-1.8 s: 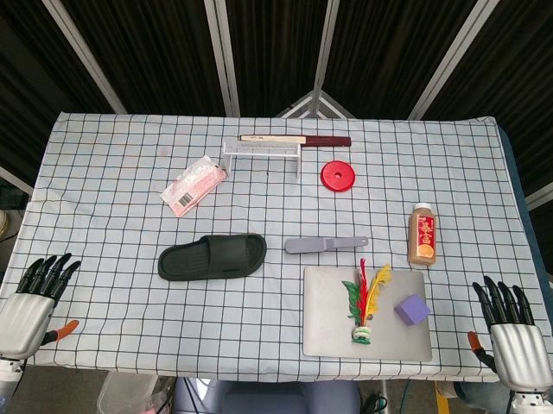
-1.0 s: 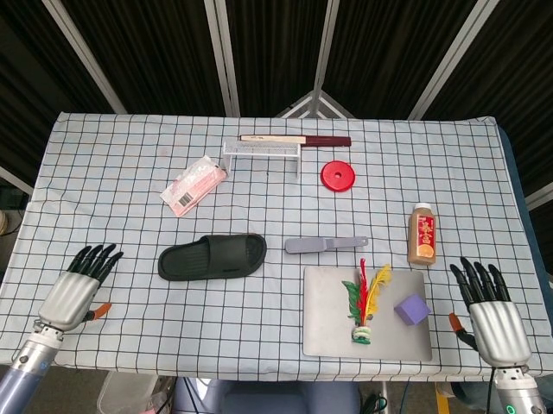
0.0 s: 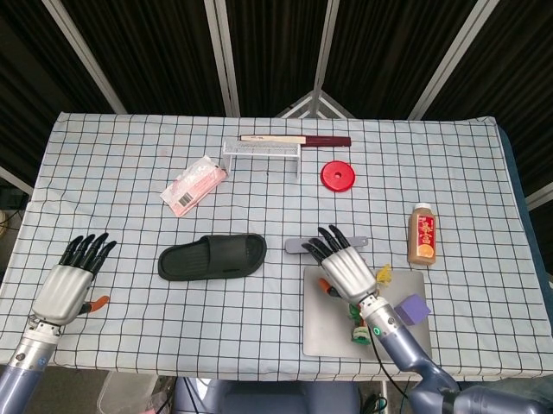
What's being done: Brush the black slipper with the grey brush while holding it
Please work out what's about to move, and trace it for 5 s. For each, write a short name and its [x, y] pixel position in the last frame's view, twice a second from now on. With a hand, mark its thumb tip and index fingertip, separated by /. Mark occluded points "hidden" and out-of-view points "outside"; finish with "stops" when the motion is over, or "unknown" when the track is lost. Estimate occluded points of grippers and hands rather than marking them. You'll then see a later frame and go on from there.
grey brush: [325, 245] [325, 245] [325, 245] [325, 245] [326, 246] [326, 247] [327, 246] [326, 248] [312, 249] [296, 245] [281, 248]
left robot hand: [109, 298]/[116, 241] [104, 295]/[110, 239] [101, 293]/[107, 236] [100, 293]/[105, 236] [100, 294]/[106, 237] [100, 295]/[107, 238] [102, 296]/[109, 240] [115, 283]/[128, 238] [146, 281]/[162, 244] [166, 291]/[188, 256] [175, 292]/[200, 259]
right robot hand: [321, 279]/[302, 245] [311, 270]/[294, 239] [314, 263]/[297, 236] [316, 259]/[302, 237] [318, 258]/[306, 239] [319, 258]/[307, 238] [320, 256]/[308, 237] [317, 260]/[306, 240] [303, 260]/[291, 240] [287, 256]/[276, 236] [272, 259]/[261, 238]

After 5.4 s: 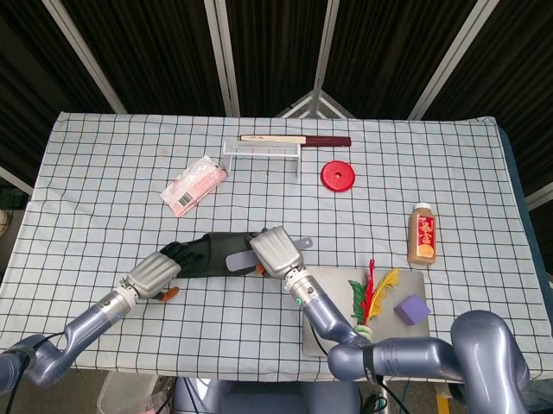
grey brush: [268, 254] [266, 247] [271, 244] [267, 251] [261, 256] [271, 244] [284, 240] [310, 235] [342, 229] [358, 237] [365, 245]
left robot hand: [178, 289]/[203, 256] [184, 291]/[209, 258] [185, 292]/[211, 259] [186, 292]/[212, 260] [187, 292]/[213, 260] [188, 292]/[214, 260] [185, 296]/[213, 260] [168, 303]/[196, 257] [125, 299]/[143, 246] [108, 289]/[119, 233] [110, 294]/[122, 237]
right robot hand: [259, 265]/[249, 244] [257, 259]/[247, 236] [261, 257]/[252, 233] [257, 264]/[247, 241] [252, 269]/[241, 246] [262, 256]/[252, 233] [275, 252]/[264, 229] [299, 246]/[288, 224] [331, 240]/[321, 214] [345, 247]/[336, 224] [342, 248]/[330, 220]

